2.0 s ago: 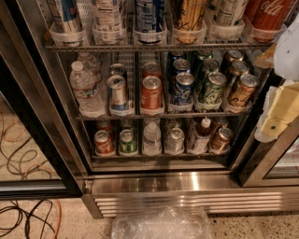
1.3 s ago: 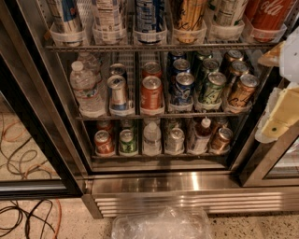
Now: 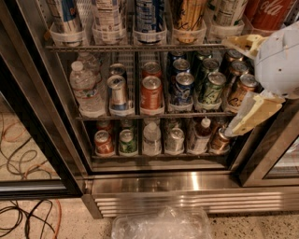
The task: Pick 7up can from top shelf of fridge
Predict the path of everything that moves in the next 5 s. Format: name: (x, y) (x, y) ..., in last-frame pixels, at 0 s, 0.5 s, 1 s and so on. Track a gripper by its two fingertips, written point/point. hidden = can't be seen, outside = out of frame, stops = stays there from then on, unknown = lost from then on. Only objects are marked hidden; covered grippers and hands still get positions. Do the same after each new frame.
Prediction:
robot gripper: (227, 134)/(222, 42) (213, 135)/(224, 52) (199, 136)/(225, 62) (177, 118)/(221, 63) (170, 112)/(220, 60) (166, 112)/(219, 66) (162, 112)/(223, 78) (153, 109)/(217, 75) (157, 105)/(225, 73) (169, 100)/(240, 73) (180, 96)/(255, 73)

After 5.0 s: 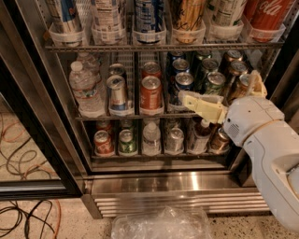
robot gripper: (180, 96)/(255, 73) (180, 88)/(259, 67) (184, 80)/(270, 61) (185, 76)/(272, 59) (182, 63)/(270, 56) (182, 60)/(270, 51) (184, 52)/(273, 43) (183, 48)/(273, 38) (181, 34)/(277, 22) (180, 34)/(273, 24) (180, 32)/(271, 24)

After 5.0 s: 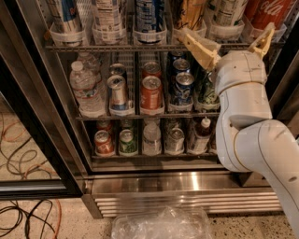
robot gripper: (180, 32)/(271, 24) (191, 25)/(265, 20) (201, 18)/(259, 15) (202, 19)/(259, 16) (216, 14)/(242, 14) (208, 14)/(251, 12) (209, 9)/(248, 8) (209, 5)/(249, 5) (210, 2)/(249, 3) (210, 0)/(250, 1) (212, 0)/(249, 0)

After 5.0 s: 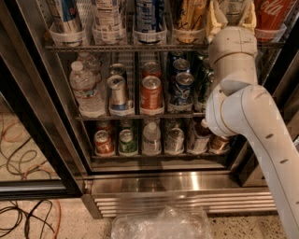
white and green 7up can: (230, 10) (231, 10) (232, 8) (234, 5) (238, 3) (240, 2) (240, 4) (241, 5) (246, 7) (252, 9) (252, 14)
robot gripper: (212, 0)/(249, 0) (213, 0)/(248, 0) (213, 0)/(249, 0) (214, 0)/(252, 0) (217, 0)/(257, 0) (218, 0)/(260, 0) (218, 0)/(259, 0) (219, 0)/(261, 0) (224, 0)/(267, 0) (228, 0)/(274, 0) (228, 4)/(274, 2)

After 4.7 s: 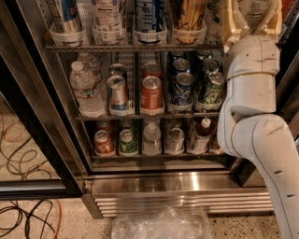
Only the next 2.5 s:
white and green 7up can: (253, 10) (251, 16) (254, 30) (253, 44) (246, 45) (243, 44)
robot gripper: (230, 0)/(276, 0) (226, 7)/(274, 3) (229, 28)/(278, 18) (229, 49)/(279, 33) (222, 51)/(272, 33) (219, 51)/(269, 32)

